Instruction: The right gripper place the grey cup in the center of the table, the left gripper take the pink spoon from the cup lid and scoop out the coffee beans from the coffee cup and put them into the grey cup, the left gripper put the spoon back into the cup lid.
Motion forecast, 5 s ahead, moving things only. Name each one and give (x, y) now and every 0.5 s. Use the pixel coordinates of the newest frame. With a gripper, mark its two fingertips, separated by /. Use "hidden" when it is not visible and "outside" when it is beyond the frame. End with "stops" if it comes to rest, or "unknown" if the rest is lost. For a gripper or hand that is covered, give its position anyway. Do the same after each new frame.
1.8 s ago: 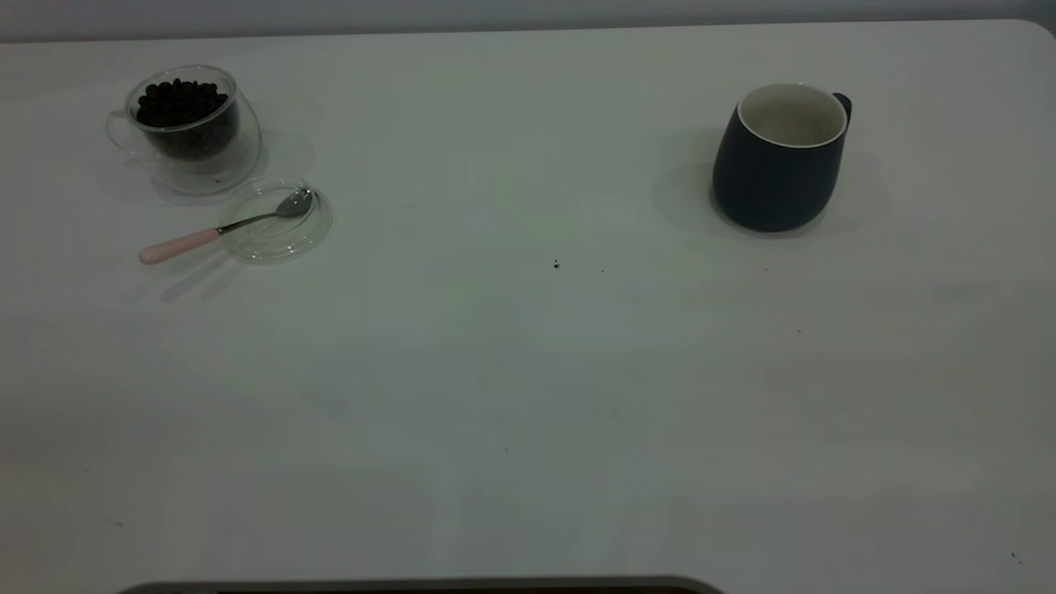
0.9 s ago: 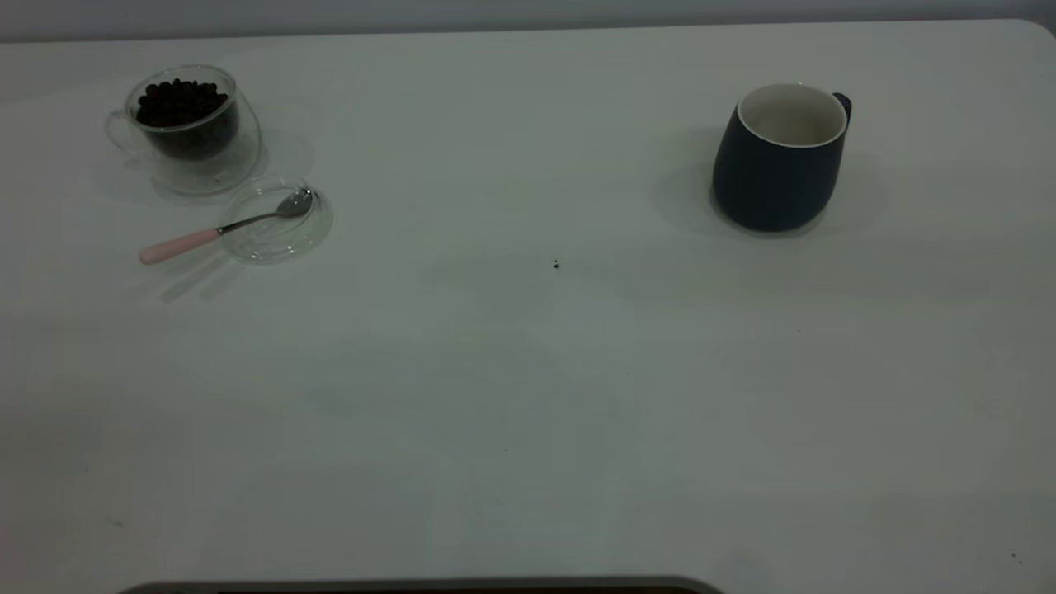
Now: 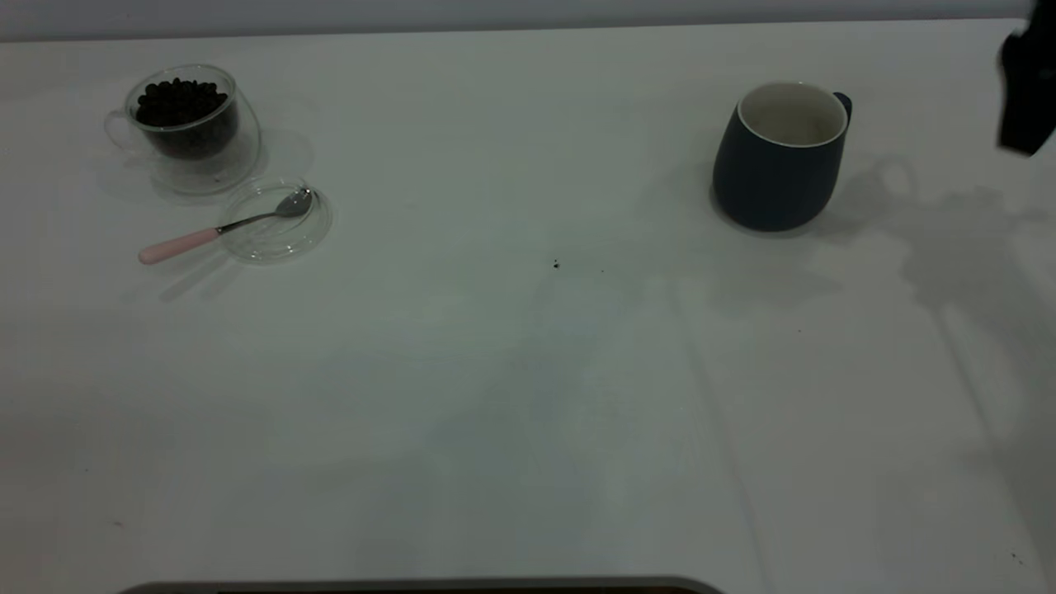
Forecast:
dark grey mug: (780, 157) (761, 150) (735, 149) (710, 152) (679, 154) (561, 174) (489, 189) stops
robot's right gripper: (1016, 146)/(1049, 89) (868, 145)/(873, 85) (799, 145)/(801, 85) (794, 143)/(801, 84) (766, 158)/(774, 101) (605, 193)/(608, 135) (544, 39)/outside outside outside outside outside

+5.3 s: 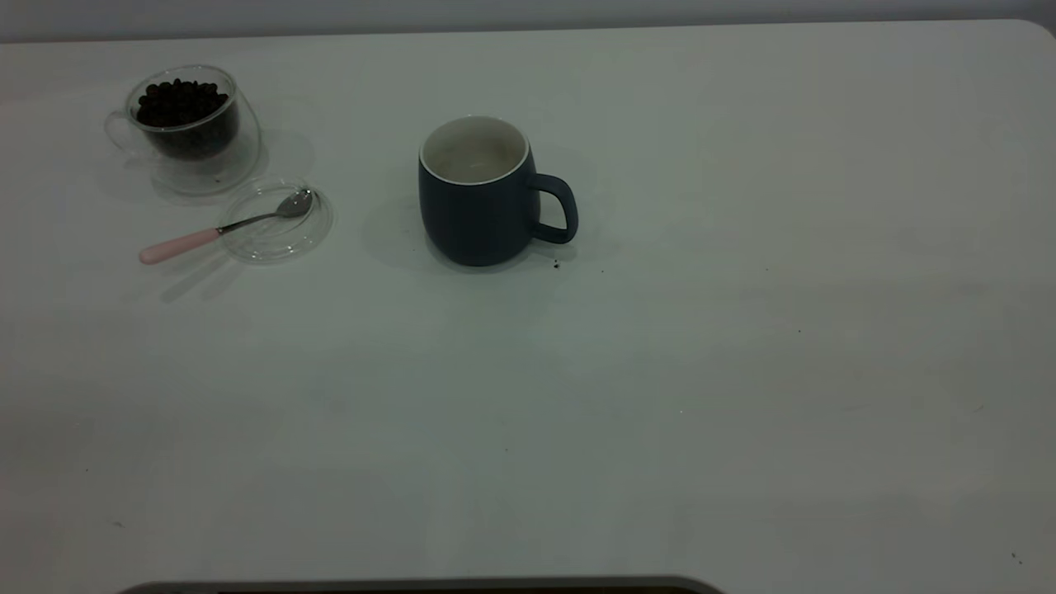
robot's left gripper: outside outside outside outside outside outside (66, 142)/(88, 62) outside (50, 263)/(46, 194) (102, 338)/(97, 273) (127, 331)/(122, 270)

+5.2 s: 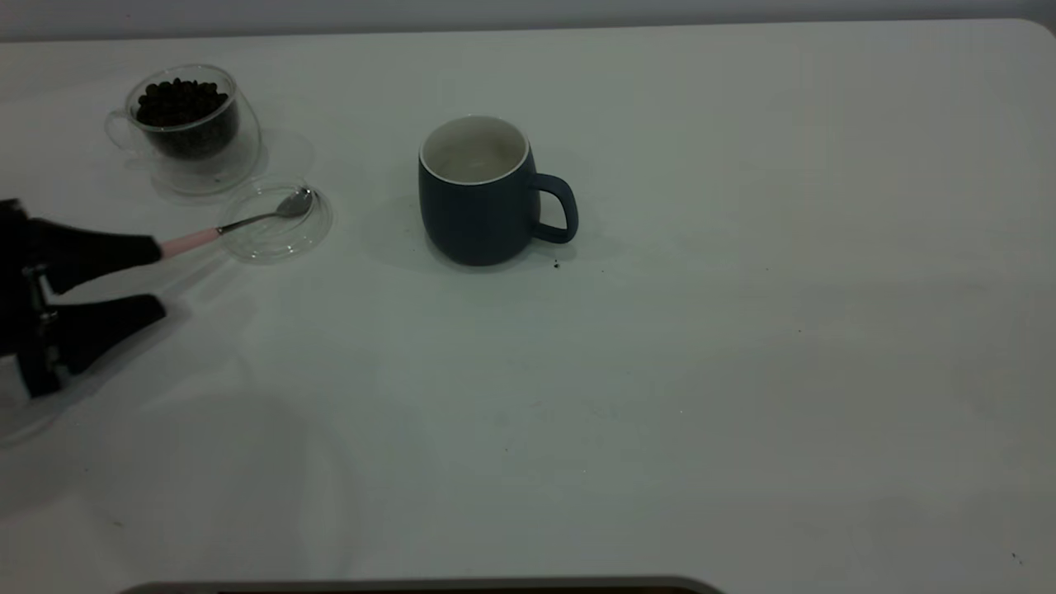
pink-handled spoon: (226, 228) (226, 228) (227, 225) (228, 220) (229, 220) (232, 225) (180, 201) (91, 38) (78, 29) (84, 46) (98, 63)
robot's left gripper: (154, 315)/(150, 257) (171, 283)/(169, 228) (171, 266)/(170, 246) (171, 257)/(170, 244) (172, 260)/(171, 246) (173, 267)/(172, 252) (107, 251)/(104, 236) outside outside (15, 38)/(20, 31) (26, 55)/(31, 49)

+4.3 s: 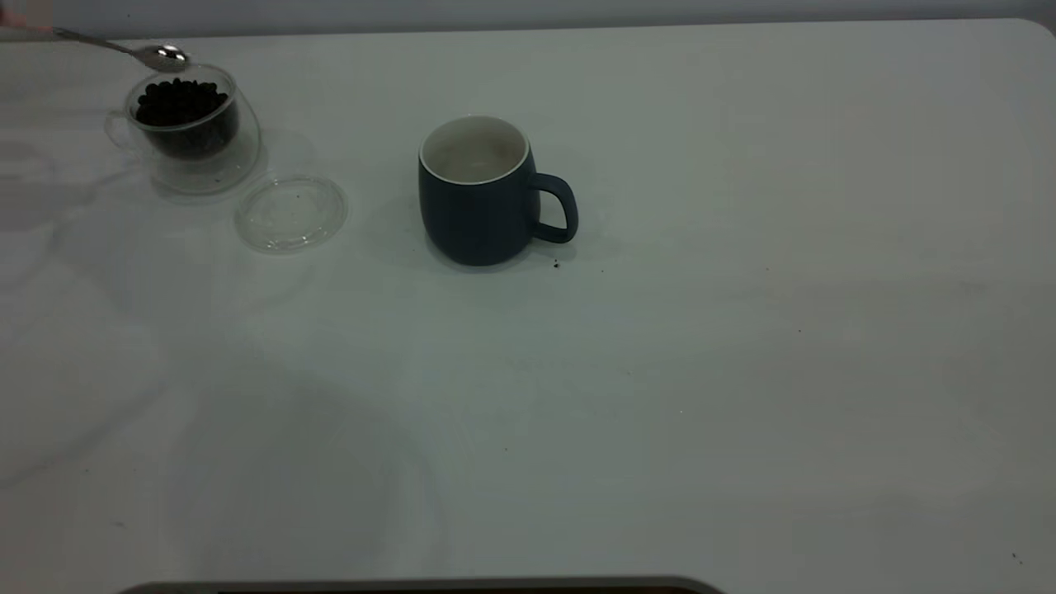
pink-handled spoon: (78, 38) (92, 55) (106, 73) (120, 90) (91, 91) (104, 92) (92, 86) (72, 80) (86, 89) (97, 89) (97, 89)
robot's left gripper: outside (26, 55)/(31, 48) (34, 71)/(39, 65) (32, 77)/(38, 68) outside (23, 86)/(27, 75) outside outside (1, 89)/(4, 77) (15, 88)/(17, 76) (15, 88)/(17, 76)

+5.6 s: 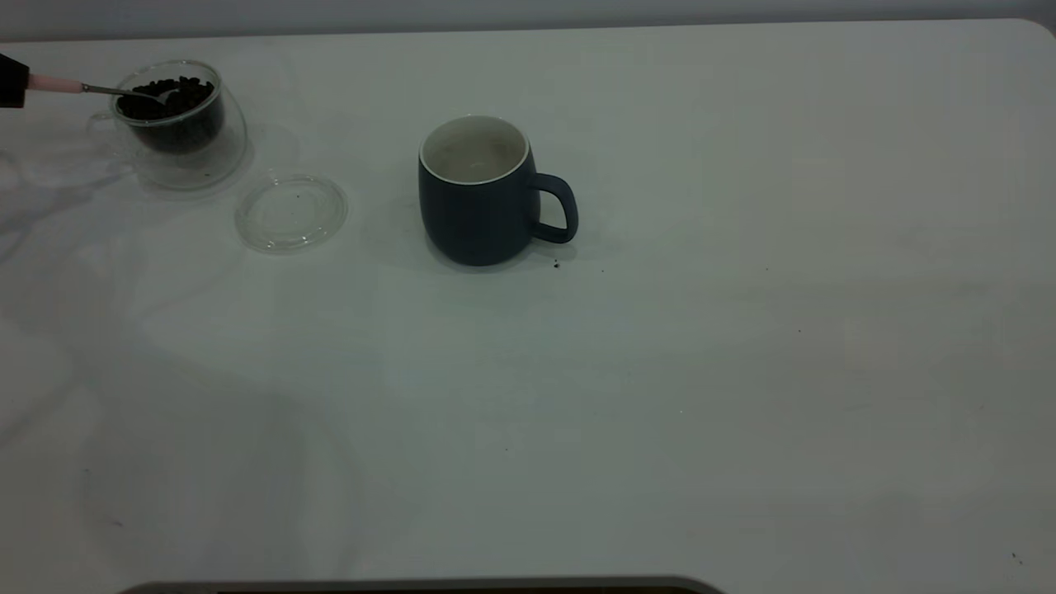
pink-handled spoon: (97, 89) (92, 78) (87, 67) (81, 57) (76, 43) (114, 24) (189, 10) (289, 6) (344, 23) (368, 53) (392, 83)
robot's left gripper: (15, 88)/(17, 76) outside (4, 81)/(6, 69) outside outside (2, 26)/(4, 12) (99, 4)/outside outside (273, 15)/(278, 2) (290, 38)/(295, 27) (315, 60)/(320, 52)

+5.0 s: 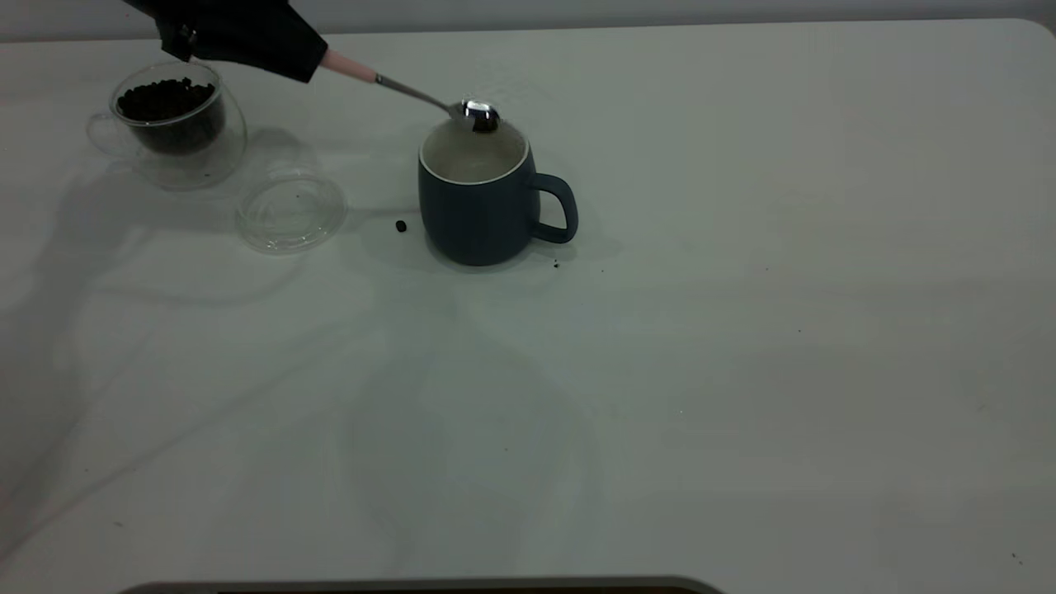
pink-handled spoon: (394, 86) (390, 113) (345, 10) hidden hidden (182, 193) (194, 196) (222, 198) (242, 196) (249, 200) (256, 204)
robot's left gripper: (316, 64)/(320, 56) (310, 86)/(312, 85) outside outside (30, 125)/(33, 112) (95, 206)/(98, 194) (133, 233)/(136, 222) (161, 229)/(164, 218) (178, 224)/(182, 213) (194, 244)/(204, 214) (174, 256)/(187, 214)

